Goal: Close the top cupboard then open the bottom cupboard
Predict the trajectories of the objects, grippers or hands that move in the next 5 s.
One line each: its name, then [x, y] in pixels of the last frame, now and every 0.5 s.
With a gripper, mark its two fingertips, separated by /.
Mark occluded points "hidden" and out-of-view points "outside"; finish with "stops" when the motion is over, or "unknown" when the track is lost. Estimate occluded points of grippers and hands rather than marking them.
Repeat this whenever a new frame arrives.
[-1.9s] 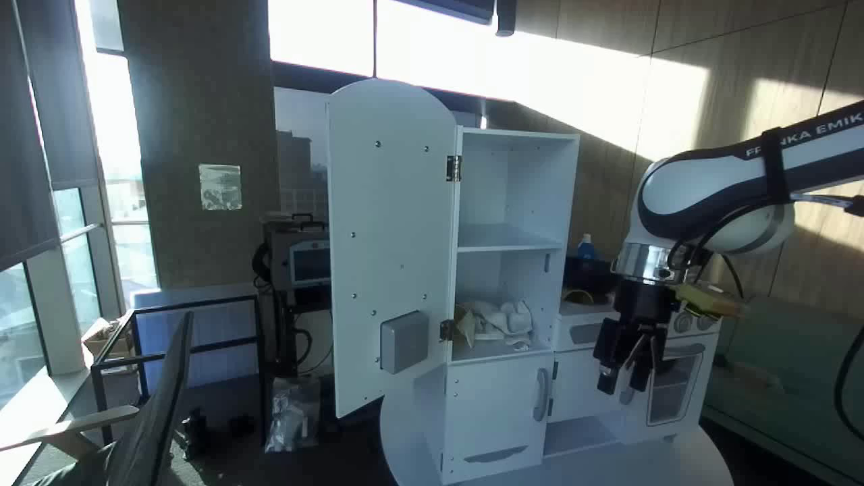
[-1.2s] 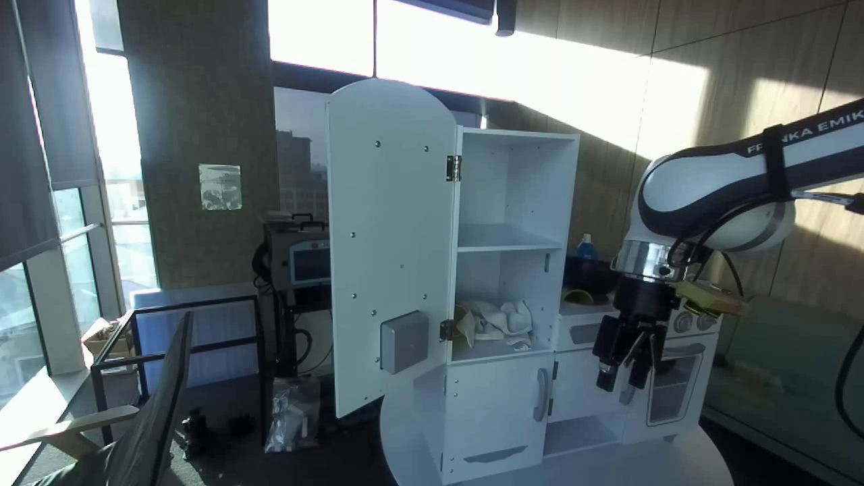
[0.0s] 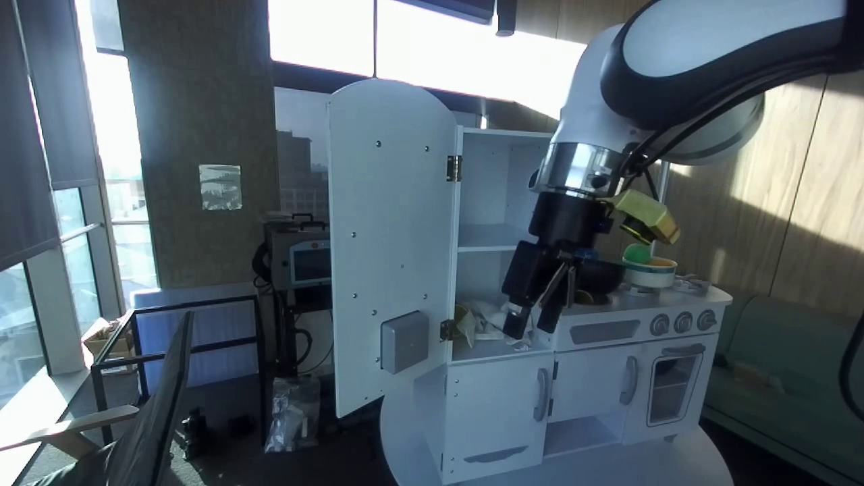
tall white arched cupboard door: [391, 244] [391, 244] [391, 244] [392, 244] [392, 244] [394, 245] [404, 247] [416, 251] [443, 257] [476, 259] [520, 251]
gripper: [545, 330]/[515, 337] [514, 237]/[467, 223] [451, 149]/[396, 110] [450, 93]/[399, 54] [440, 91]/[396, 55] [430, 104]/[384, 72] [454, 105]/[402, 82] [443, 132]/[383, 116] [497, 114]/[430, 108] [540, 114]/[476, 115] [588, 114]/[524, 122]

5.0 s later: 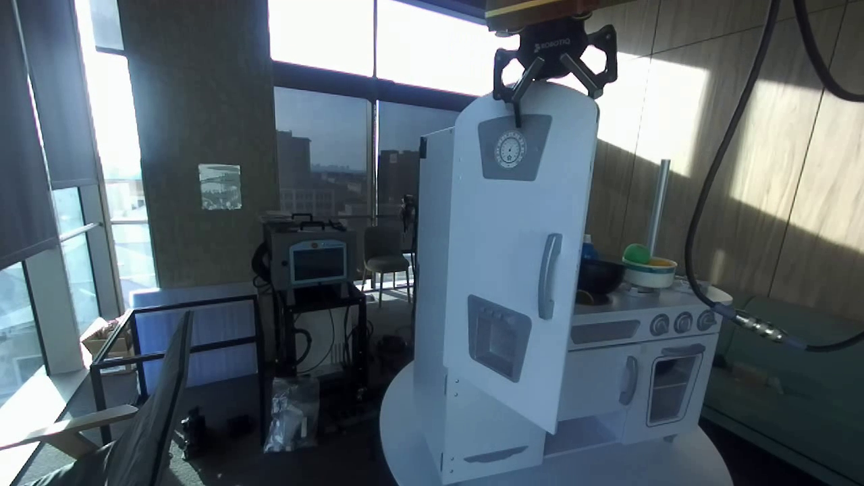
tall white arched cupboard door: [520, 251] [524, 246] [529, 242] [522, 236] [517, 234] stops
gripper: [588, 114]/[524, 122] [605, 112]/[539, 123] [696, 105]/[622, 126] [655, 145]/[591, 156] [622, 194]/[569, 197] [597, 223]/[549, 221] [589, 234]/[543, 230] [576, 247]/[531, 243] [578, 305]/[531, 299] [575, 383]/[527, 380] [573, 403]/[531, 407]

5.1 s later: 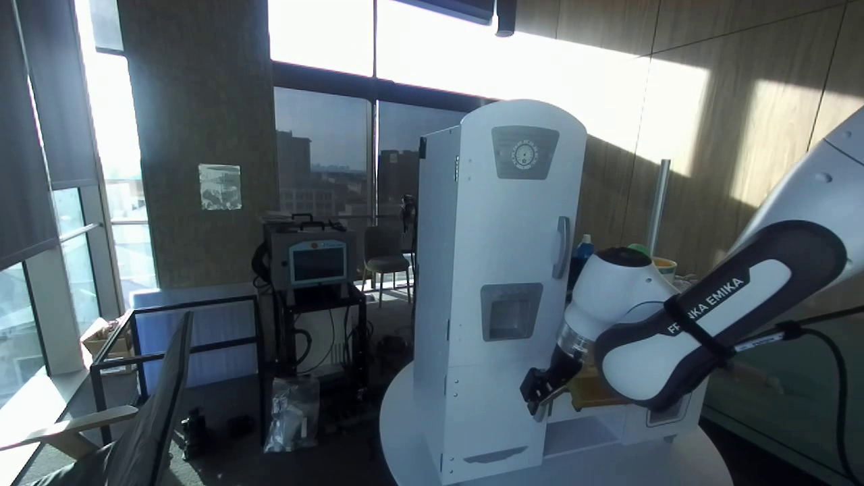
gripper: [572, 406]/[532, 410] [558, 391]/[523, 401] [550, 389]/[518, 400] [545, 394]/[526, 403] [546, 388]/[539, 393] [554, 393]/[541, 401] [562, 390]/[531, 406] [550, 407]/[515, 422] [584, 323]/[547, 335] [600, 311]/[561, 318] [600, 327]/[559, 333]

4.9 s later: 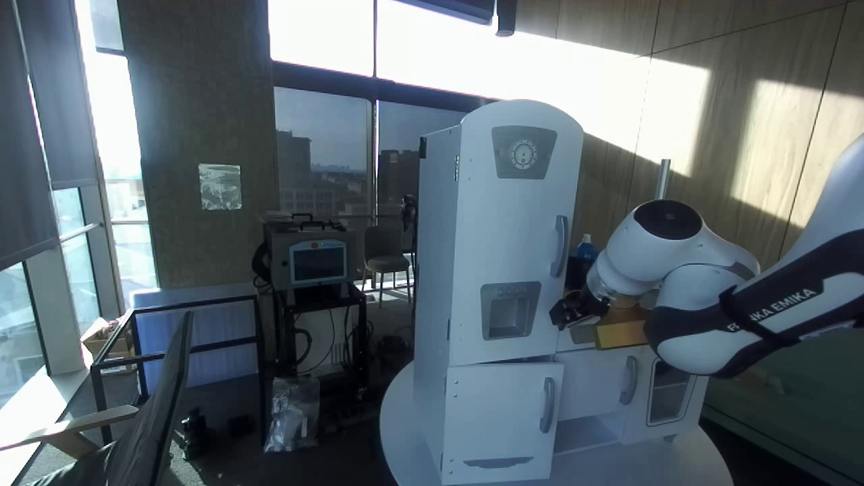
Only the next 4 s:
small white square cupboard door: [501, 424] [501, 424] [502, 426] [502, 428] [504, 433] [505, 439] [503, 447] [492, 454] [472, 459]
gripper: [600, 320]/[560, 326] [596, 348]/[556, 353] [593, 348]/[554, 354] [589, 365]/[550, 371] [580, 371]/[540, 374] [584, 376]/[544, 381] [594, 397]/[551, 405] [570, 411]/[528, 422] [554, 429]/[512, 442]

